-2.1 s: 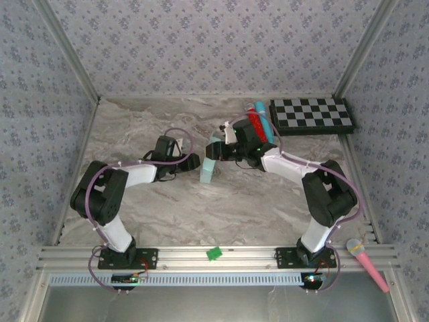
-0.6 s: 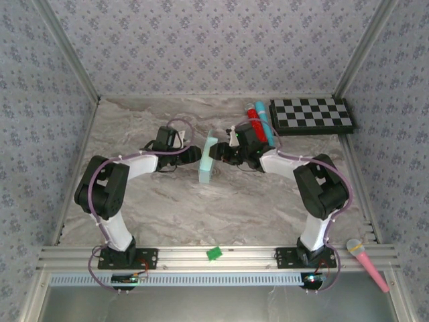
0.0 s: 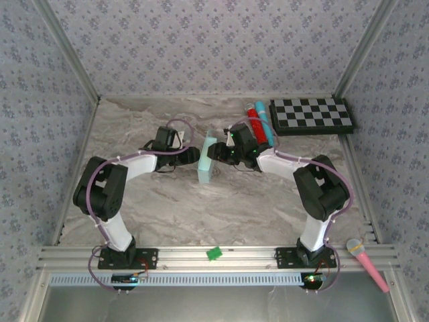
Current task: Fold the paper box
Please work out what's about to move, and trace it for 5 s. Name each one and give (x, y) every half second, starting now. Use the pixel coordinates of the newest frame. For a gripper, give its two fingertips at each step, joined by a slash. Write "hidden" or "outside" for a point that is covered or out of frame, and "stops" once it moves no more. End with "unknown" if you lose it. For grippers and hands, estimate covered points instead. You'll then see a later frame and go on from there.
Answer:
robot's left gripper: (190, 158)/(199, 155) (179, 142)/(194, 141) (191, 141)/(211, 145) (200, 149)/(217, 156) (202, 150)/(214, 156) (202, 149)/(212, 156) (205, 153)/(211, 162) (206, 157)/(209, 166) (209, 158)/(210, 169) (211, 153)/(212, 170) (207, 140)/(214, 160)
robot's right gripper: (210, 153)/(217, 156) (213, 152)/(221, 154) (235, 163)/(244, 166) (249, 165)/(258, 169) (250, 166)/(259, 170) (251, 166)/(260, 170) (251, 166)/(260, 170) (252, 166)/(260, 170) (253, 168)/(262, 172) (253, 169)/(262, 173) (252, 164)/(261, 167)

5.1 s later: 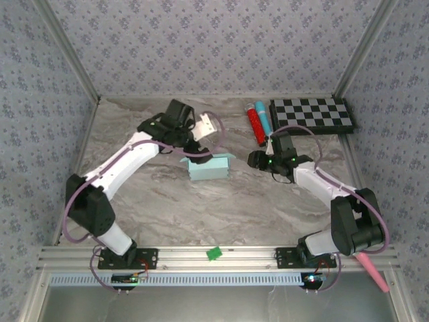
robot's left gripper: (199, 135)/(209, 154) (167, 142)/(184, 147) (168, 157)/(183, 156) (177, 159)/(189, 159) (177, 158)/(189, 158) (177, 159)/(189, 160) (178, 159)/(189, 161) (180, 160)/(190, 162) stops
robot's right gripper: (251, 160)/(260, 163) (241, 147)/(250, 148) (231, 151)/(240, 150) (229, 153)/(237, 152) (228, 155)/(238, 153) (225, 157)/(236, 154) (224, 161)/(235, 158) stops

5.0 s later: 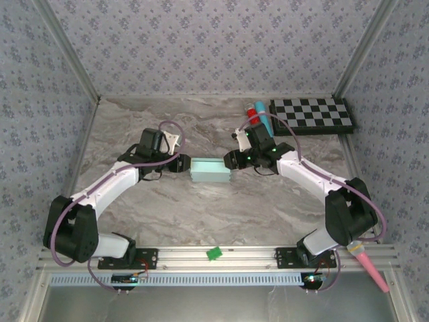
robot's right gripper: (226, 161)/(234, 159) (230, 158)/(241, 156) (232, 165)/(242, 163) (232, 165)/(241, 163) (231, 166)/(240, 164) (231, 167)/(240, 165) (228, 166)/(236, 164) (225, 166)/(234, 164) (224, 167)/(232, 165) stops

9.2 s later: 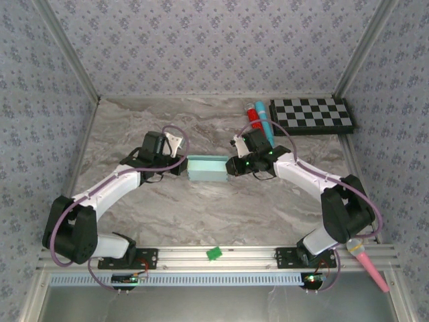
robot's left gripper: (187, 162)/(187, 162) (187, 163)/(188, 163) (188, 164)/(189, 164) (187, 164)/(189, 165) (186, 164)/(188, 165) (185, 165)/(188, 166) (186, 165)/(188, 165) (185, 165)/(187, 165) (183, 166)/(189, 167) (176, 166)/(186, 169) (170, 163)/(183, 168)

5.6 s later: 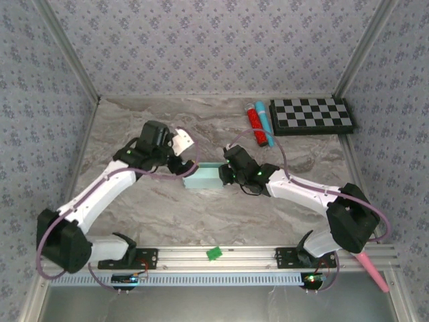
robot's left gripper: (182, 145)/(196, 164) (197, 158)/(197, 180) (200, 160)/(199, 181) (201, 166)/(201, 177) (201, 167)/(201, 177) (202, 167)/(202, 177) (202, 167)/(202, 177) (202, 166)/(202, 176) (202, 166)/(202, 176) (203, 163)/(203, 178) (204, 159)/(205, 178)

